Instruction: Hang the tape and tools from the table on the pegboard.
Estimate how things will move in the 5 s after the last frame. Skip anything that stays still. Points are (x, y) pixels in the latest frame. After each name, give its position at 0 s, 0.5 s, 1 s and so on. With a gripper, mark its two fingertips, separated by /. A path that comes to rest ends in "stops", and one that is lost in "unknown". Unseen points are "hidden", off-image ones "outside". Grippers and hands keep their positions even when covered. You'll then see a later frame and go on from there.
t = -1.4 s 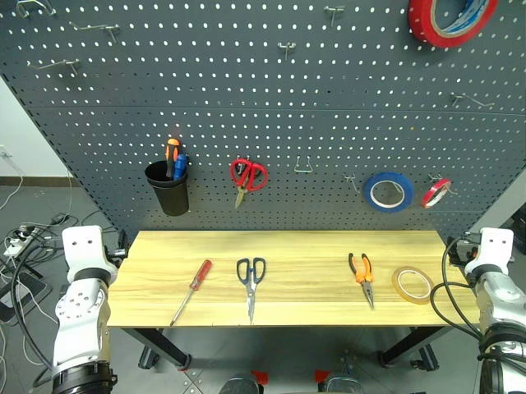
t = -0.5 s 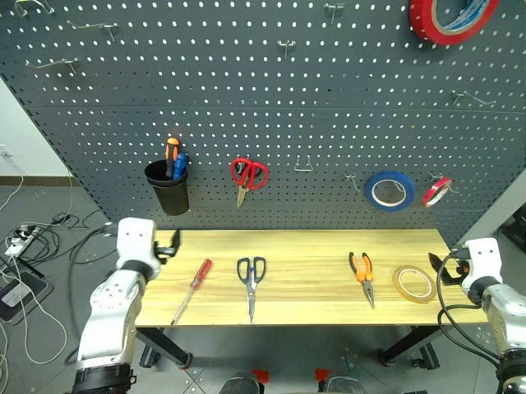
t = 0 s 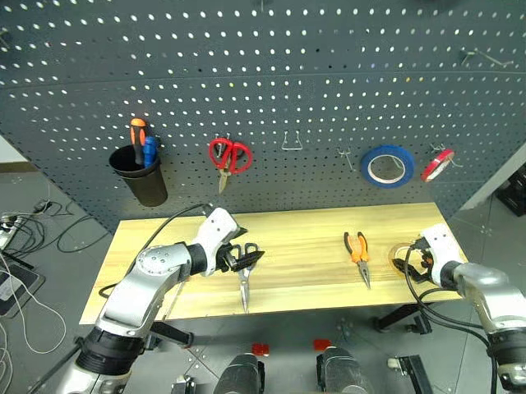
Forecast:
yellow tape roll: (409, 261) (411, 250) (413, 239) (414, 219) (377, 192) (339, 163) (344, 161) (340, 160) (332, 162) (334, 162) (342, 162)
orange-handled pliers: (358, 257) (357, 254) (356, 252) (355, 250) (355, 249) (356, 250) (354, 248) (352, 247) (346, 247) (307, 210) (273, 94)
blue-handled scissors: (244, 272) (242, 270) (239, 268) (238, 267) (237, 266) (238, 266) (235, 266) (234, 266) (230, 269) (231, 269) (236, 266)
red-handled screwdriver: (179, 285) hidden hidden hidden hidden (173, 279) (170, 280) (168, 282) (164, 286) (166, 284) (172, 279)
left gripper: (247, 230)/(265, 251) (258, 227)/(274, 249) (269, 223)/(283, 248) (276, 218)/(290, 242) (269, 206)/(285, 231) (260, 199)/(276, 224) (236, 226)/(246, 253) (238, 225)/(248, 253) (236, 224)/(248, 251) (206, 213)/(228, 231) (210, 194)/(235, 211)
right gripper: (393, 261)/(419, 250) (396, 255)/(416, 246) (400, 248)/(413, 242) (400, 237)/(408, 232) (362, 213)/(372, 204) (328, 204)/(346, 185) (343, 242)/(367, 235) (343, 248)/(365, 244) (342, 250)/(355, 247) (301, 218)/(314, 213) (268, 114)/(285, 107)

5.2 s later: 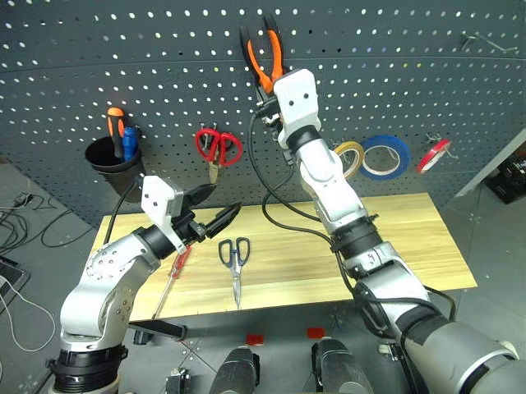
orange-handled pliers: (266, 66) (276, 88) (285, 110) (289, 119) (289, 118) (290, 117) (292, 116) (294, 116) (291, 115) stops
blue-handled scissors: (235, 266) (237, 266) (238, 265) (239, 265) (239, 265) (238, 261) (234, 244) (229, 215) (222, 155) (219, 157) (222, 150)
left gripper: (217, 185)/(242, 204) (214, 199)/(241, 214) (210, 213)/(241, 225) (214, 239)/(242, 246) (222, 256)/(247, 259) (229, 264)/(246, 265) (226, 250)/(237, 251) (221, 225)/(228, 227) (213, 174)/(222, 177) (206, 186)/(218, 188) (180, 223)/(211, 225)
right gripper: (261, 89)/(278, 80) (267, 125)/(291, 115) (273, 162)/(304, 149) (274, 224)/(302, 204) (273, 257)/(293, 230) (273, 273)/(289, 242) (273, 264)/(289, 227) (274, 258)/(289, 214) (275, 255)/(290, 208) (272, 249)/(288, 204) (259, 261)/(276, 222)

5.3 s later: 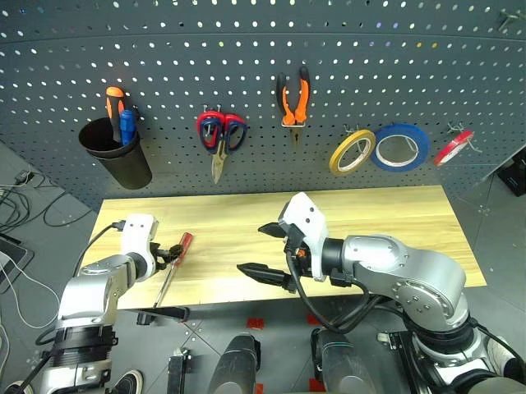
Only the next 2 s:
yellow tape roll: (352, 152) (347, 149) (347, 149) (349, 155) (346, 162)
orange-handled pliers: (293, 105) (288, 102) (288, 102) (294, 108) (290, 117)
red-handled screwdriver: (173, 268) (171, 268) (173, 263) (175, 168) (95, 45)
left gripper: (155, 247)/(182, 249) (164, 255)/(184, 256) (173, 250)/(182, 250) (171, 156)/(186, 161) (81, 27)/(106, 30)
right gripper: (237, 266)/(257, 230) (238, 272)/(258, 236) (251, 260)/(269, 222) (263, 245)/(274, 194) (252, 213)/(267, 162)

